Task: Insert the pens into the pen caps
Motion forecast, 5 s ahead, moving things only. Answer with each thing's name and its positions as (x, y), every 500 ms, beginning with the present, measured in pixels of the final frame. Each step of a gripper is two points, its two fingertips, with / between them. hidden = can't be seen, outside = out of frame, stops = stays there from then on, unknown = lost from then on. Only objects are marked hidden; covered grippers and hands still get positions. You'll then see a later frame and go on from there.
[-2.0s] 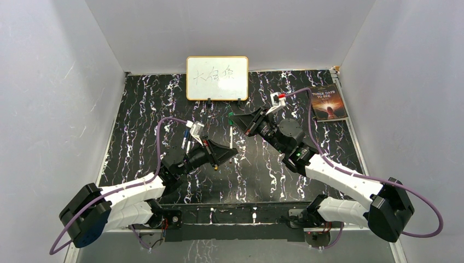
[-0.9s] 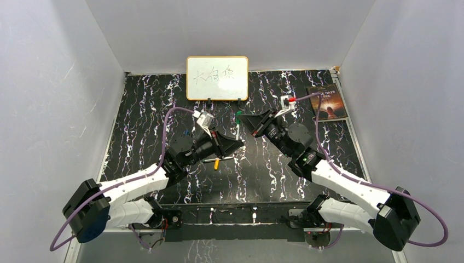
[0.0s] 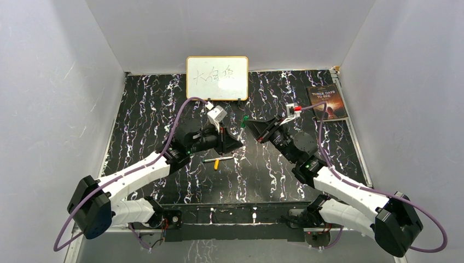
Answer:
green pen cap: (244, 122) (244, 123) (237, 91) (228, 95) hidden hidden hidden hidden hidden hidden hidden
white pen with green tip: (238, 138) (237, 139) (234, 107) (225, 111) hidden hidden (193, 150) hidden (193, 150) stops
robot's left gripper: (241, 141)/(242, 142) (240, 141)/(242, 142) (238, 111)/(240, 112) (231, 110)/(232, 111) (202, 142)/(204, 143) (191, 158)/(193, 158) (191, 157)/(193, 157) (191, 154)/(195, 154) (192, 144)/(196, 144) (209, 137)/(212, 139) (222, 147)/(227, 152)
robot's right gripper: (244, 122)/(245, 122) (244, 124)/(245, 124) (233, 159)/(234, 159) (241, 167)/(241, 166) (247, 162)/(249, 162) (249, 161)/(251, 161) (250, 162)/(252, 162) stops

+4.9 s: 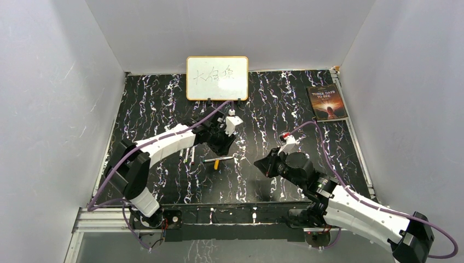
white pen with yellow tip: (218, 159) (218, 160) (218, 161) (218, 161) (219, 157) (222, 140) (229, 144) (234, 147) stops
robot's left gripper: (223, 148)/(228, 154) (223, 155)/(227, 159) (221, 159)/(225, 163) (222, 159)/(223, 160) (220, 154)/(221, 156) (229, 135)/(230, 137) (238, 143)/(240, 144) (240, 140)/(242, 142) (241, 139)/(242, 140) (240, 138)/(246, 144) (241, 144)/(242, 145)
robot's right gripper: (255, 162)/(256, 162) (255, 163)/(256, 162) (255, 163)/(256, 162) (257, 165)/(258, 165) (257, 165)/(258, 165) (246, 158)/(255, 157) (239, 134)/(247, 133) (239, 132)/(247, 132) stops

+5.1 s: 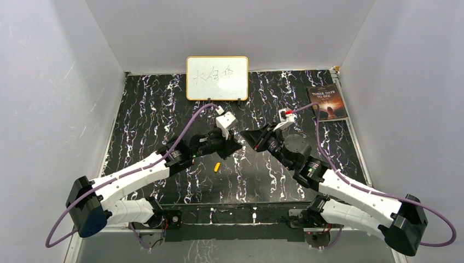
white pen with yellow tip: (236, 144) (225, 133) (190, 125) (186, 126) (187, 126) (187, 126) (190, 128) (209, 139) (234, 149) (236, 147) (238, 147)
yellow pen cap: (217, 167) (217, 167) hidden hidden hidden hidden hidden (239, 143) (239, 128) (241, 123) (240, 123)
robot's left gripper: (241, 144)/(242, 145) (226, 136)/(228, 137) (190, 127)/(192, 128) (188, 127)/(190, 127) (187, 129)/(189, 129) (188, 129)/(190, 129) (188, 129)/(190, 129) (195, 131)/(197, 131) (227, 149)/(228, 149) (242, 151)/(243, 152) (244, 150)/(244, 151)
robot's right gripper: (242, 131)/(243, 131) (243, 134)/(251, 133) (225, 155)/(237, 154) (212, 169)/(225, 167) (211, 163)/(222, 162) (214, 165)/(221, 164) (217, 164)/(220, 164) (230, 161)/(233, 161) (241, 127)/(243, 128) (242, 120)/(244, 120) (242, 119)/(244, 119)

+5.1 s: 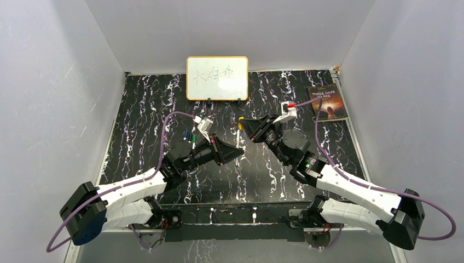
white pen with yellow tip: (238, 147) (238, 147) (237, 147) (237, 147) (237, 147) (237, 147) (237, 147) (237, 145) (238, 143) (239, 141) (240, 137)
robot's left gripper: (243, 150)/(244, 151) (243, 151)/(244, 152) (243, 151)/(244, 151) (243, 150)/(243, 151) (243, 150)/(243, 151) (243, 150)/(243, 151) (243, 150)/(243, 151) (243, 149)/(243, 150) (243, 149)/(244, 149) (247, 141)/(248, 142) (248, 139)/(249, 140)

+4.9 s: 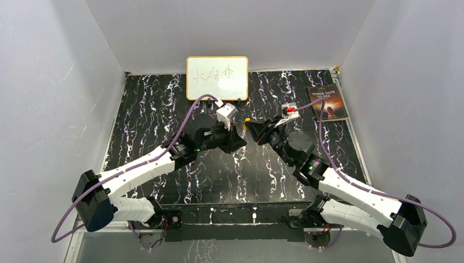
white pen with yellow tip: (240, 139) (241, 119) (238, 118) (233, 126) (234, 129) (235, 131) (234, 132) (233, 133) (233, 138) stops
yellow pen cap: (246, 124) (246, 104) (242, 102) (238, 110) (240, 114) (240, 115) (239, 117) (238, 120) (239, 126) stops
robot's left gripper: (245, 140)/(246, 141) (245, 122)/(246, 123) (242, 119)/(244, 120) (238, 126)/(239, 128) (239, 130)/(241, 131) (240, 132)/(241, 133) (238, 131)/(240, 132) (238, 135)/(240, 137) stops
robot's right gripper: (246, 123)/(248, 122) (238, 149)/(239, 148) (244, 144)/(249, 142) (240, 124)/(253, 120) (233, 117)/(244, 112) (234, 113)/(240, 110) (235, 112)/(237, 111) (236, 119)/(238, 118) (237, 122)/(239, 121) stops

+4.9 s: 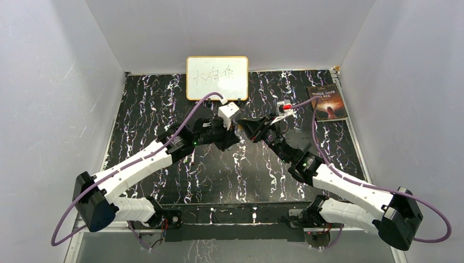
white pen with yellow tip: (234, 138) (234, 140) (226, 134) (217, 142) (208, 148) (203, 150) (202, 150) (202, 150) (202, 150) (200, 149) (196, 149)
yellow pen cap: (240, 126) (241, 128) (229, 120) (221, 130) hidden hidden (207, 138) (207, 138) hidden hidden hidden
robot's left gripper: (238, 136)/(239, 138) (238, 139)/(240, 141) (230, 135)/(231, 136) (215, 149)/(217, 150) (204, 154)/(206, 154) (200, 151)/(204, 151) (197, 148)/(202, 148) (213, 127)/(214, 127) (214, 143)/(215, 144) (208, 146)/(209, 146) (200, 145)/(202, 145)
robot's right gripper: (238, 122)/(240, 121) (239, 124)/(241, 123) (231, 144)/(242, 140) (249, 155)/(260, 152) (255, 160)/(265, 158) (256, 161)/(266, 159) (256, 161)/(266, 159) (258, 161)/(261, 160) (262, 160)/(264, 159) stops

